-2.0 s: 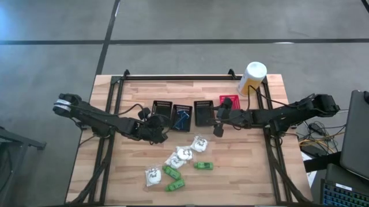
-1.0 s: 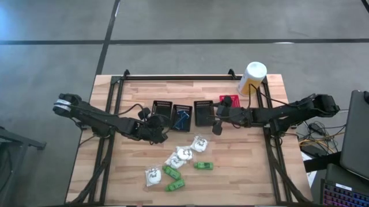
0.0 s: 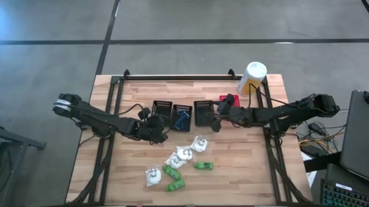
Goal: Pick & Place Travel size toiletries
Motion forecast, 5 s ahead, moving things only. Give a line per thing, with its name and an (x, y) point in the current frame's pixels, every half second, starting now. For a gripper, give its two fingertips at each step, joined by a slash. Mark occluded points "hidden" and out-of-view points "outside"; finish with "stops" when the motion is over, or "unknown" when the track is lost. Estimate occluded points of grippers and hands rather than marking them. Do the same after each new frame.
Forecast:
robot's left gripper: (163, 118)/(166, 121) (163, 118)/(166, 121) (163, 118)/(166, 121) (163, 118)/(166, 121) (163, 118)/(166, 121) (163, 118)/(166, 121) (163, 118)/(165, 121) (163, 118)/(165, 121) (161, 136)/(162, 140) (155, 154)/(154, 157) (157, 154)/(156, 157)

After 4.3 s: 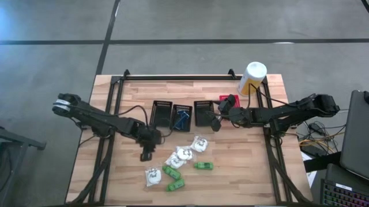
white wrapped soap: (153, 177) (153, 177) (153, 177) (153, 177) (153, 177) (153, 177) (153, 177) (153, 176) (153, 175) (151, 167) (154, 145)
robot's left gripper: (156, 148)/(155, 152) (156, 156)/(155, 159) (159, 149)/(159, 154) (158, 152)/(155, 162) (157, 156)/(154, 165) (156, 162)/(154, 170) (153, 166)/(151, 172) (153, 167)/(152, 170) (153, 167)/(153, 168) (152, 159)/(152, 159) (153, 141)/(153, 141)

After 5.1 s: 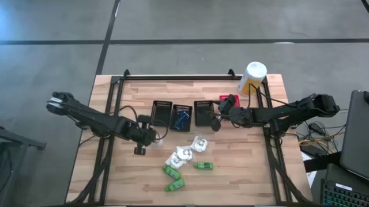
white wrapped soap: (155, 140) (159, 114) (162, 105) hidden hidden hidden hidden (163, 105) stops
robot's left gripper: (152, 135)/(152, 135) (154, 110)/(154, 110) (156, 101)/(156, 101) (160, 103)/(160, 103) (160, 100)/(160, 101) (161, 99)/(161, 101) (159, 97)/(159, 101) (159, 96)/(159, 102) (164, 115)/(164, 122) (169, 125)/(168, 132) (171, 133)/(169, 140)

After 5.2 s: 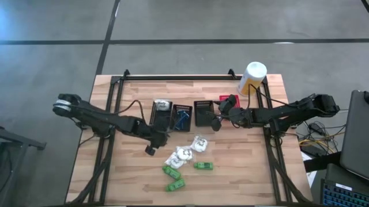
black basket: (204, 113) (204, 113) (207, 115) (209, 117) (209, 118) (206, 118) (206, 119) (204, 122) (201, 121) stops
robot's left gripper: (170, 136)/(167, 143) (171, 144)/(168, 150) (171, 146)/(168, 152) (171, 145)/(167, 151) (170, 144)/(167, 150) (170, 143)/(167, 149) stops
robot's right gripper: (207, 111)/(213, 102) (207, 112)/(214, 103) (206, 122)/(212, 113) (202, 135)/(207, 128) (203, 133)/(209, 125) (205, 134)/(210, 127) (214, 141)/(221, 135) (210, 142)/(218, 136) (203, 140)/(208, 133) (208, 140)/(214, 133) (210, 158)/(213, 150)

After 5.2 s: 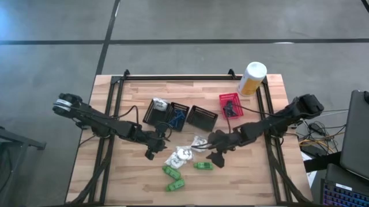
small green bottle: (204, 166) (204, 166) (204, 166) (204, 166) (204, 166) (204, 166) (204, 166) (204, 166) (203, 166) (203, 166) (202, 157)
robot's right gripper: (207, 158)/(208, 150) (202, 166)/(203, 157) (202, 165)/(204, 157) (201, 170)/(204, 157) (202, 171)/(204, 157) (203, 171)/(204, 157) (204, 171)/(205, 157) (204, 172)/(204, 158) (203, 172)/(205, 158) (204, 170)/(205, 159) (202, 170)/(202, 165)

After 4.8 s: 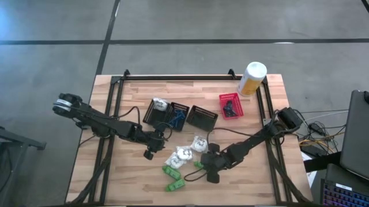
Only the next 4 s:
small green bottle: (203, 166) (201, 144) (200, 125) (202, 117) (204, 118) stops
robot's left gripper: (168, 140)/(165, 146) (168, 140)/(165, 146) (168, 140)/(166, 147) (168, 140)/(166, 147) (168, 140)/(166, 147) (168, 140)/(166, 147) (164, 147)/(160, 154) (164, 153)/(160, 159) (164, 153)/(160, 159)
robot's right gripper: (204, 169)/(204, 162) (202, 158)/(203, 153) (199, 124)/(201, 119) (201, 119)/(203, 115) (202, 121)/(205, 113) (201, 129)/(205, 121) (202, 145)/(204, 136) (198, 155)/(200, 145) (194, 165)/(194, 153)

